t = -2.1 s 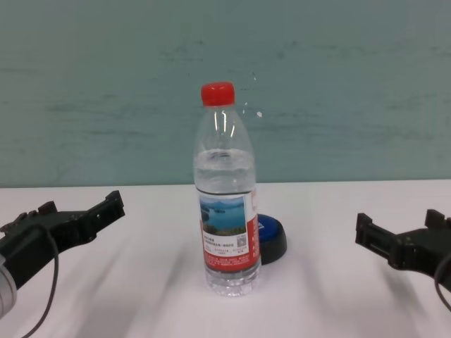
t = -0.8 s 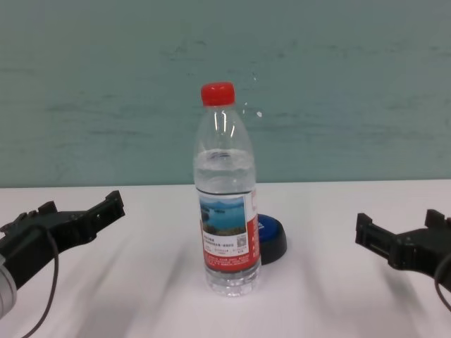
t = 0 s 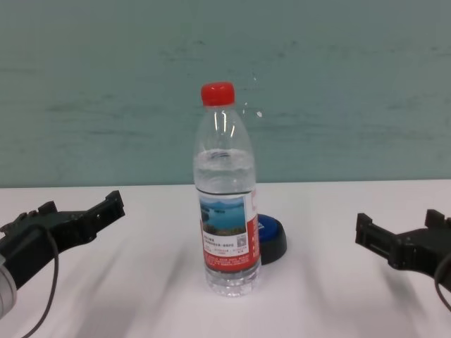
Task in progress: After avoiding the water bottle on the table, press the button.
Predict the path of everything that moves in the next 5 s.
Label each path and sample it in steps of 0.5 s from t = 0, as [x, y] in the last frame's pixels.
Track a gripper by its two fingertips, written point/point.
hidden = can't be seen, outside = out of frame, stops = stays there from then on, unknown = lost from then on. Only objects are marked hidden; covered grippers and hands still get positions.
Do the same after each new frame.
robot's left gripper: [38, 189]/[103, 195] [38, 189]/[103, 195] [37, 188]/[102, 194] [30, 187]/[96, 195] [21, 188]/[90, 197] [23, 183]/[95, 194] [34, 180]/[107, 192] [47, 177]/[120, 192] [59, 181]/[131, 197] [71, 184]/[142, 204] [82, 181]/[152, 205]

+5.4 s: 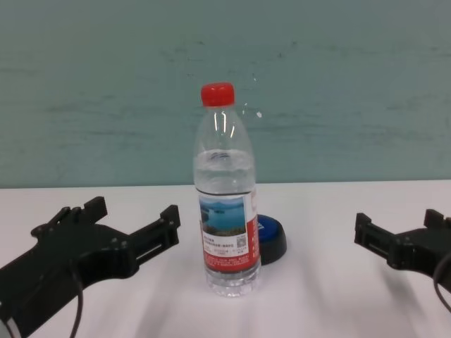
robot's left gripper: [91, 180]/[160, 204] [100, 178]/[169, 203] [106, 179]/[175, 203] [110, 180]/[178, 204] [112, 180]/[180, 205] [113, 182]/[181, 207] [114, 182]/[181, 207] [117, 183]/[183, 208] [119, 187]/[186, 211] [121, 190]/[187, 214] [122, 191]/[187, 216]

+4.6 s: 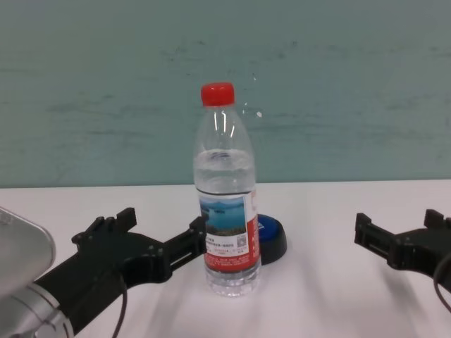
robot's left gripper: [121, 190]/[187, 215] [121, 191]/[187, 216] [112, 190]/[177, 214] [84, 184]/[150, 206] [57, 173]/[123, 193] [52, 162]/[116, 179] [61, 156]/[122, 172] [69, 152]/[130, 168] [78, 150]/[137, 167] [87, 149]/[145, 167] [97, 145]/[154, 163]

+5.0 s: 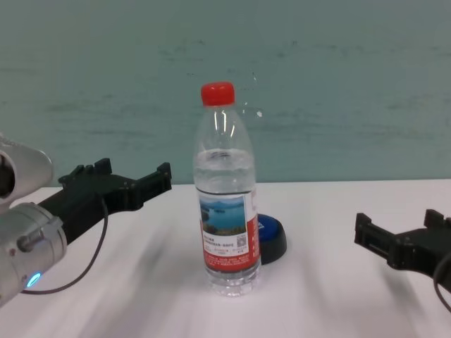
robot's left gripper: [97, 145]/[154, 163] [101, 142]/[157, 161] [106, 142]/[160, 161] [113, 143]/[166, 162] [120, 145]/[172, 164] [124, 144]/[176, 163] [125, 144]/[177, 164] [125, 146]/[177, 165] stops

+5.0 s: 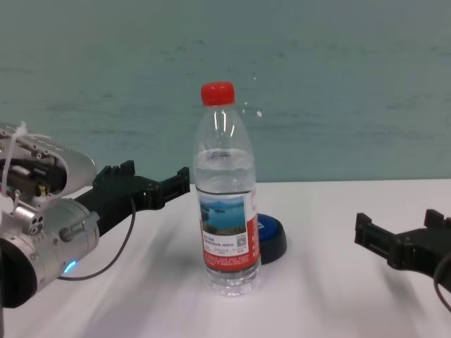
robot's left gripper: [122, 146]/[173, 166] [113, 144]/[165, 163] [93, 143]/[146, 160] [63, 142]/[119, 157] [38, 139]/[96, 152] [22, 140]/[82, 152] [16, 142]/[77, 155] [14, 144]/[76, 157] [14, 147]/[78, 160] [18, 150]/[83, 164] [27, 157]/[92, 171]

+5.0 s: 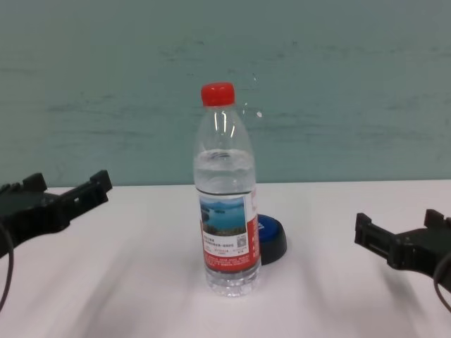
robot's left gripper: [27, 157]/[92, 171] [39, 161]/[105, 176] [54, 162]/[120, 179] [64, 166]/[131, 185] stops
robot's right gripper: [361, 203]/[427, 202] [361, 203]/[427, 202] [361, 203]/[427, 202] [361, 203]/[427, 202] [361, 203]/[427, 202] [361, 203]/[427, 202] [358, 199]/[424, 197] [357, 187]/[421, 184] [354, 181]/[416, 177] [353, 172]/[411, 168] [348, 163]/[404, 158]

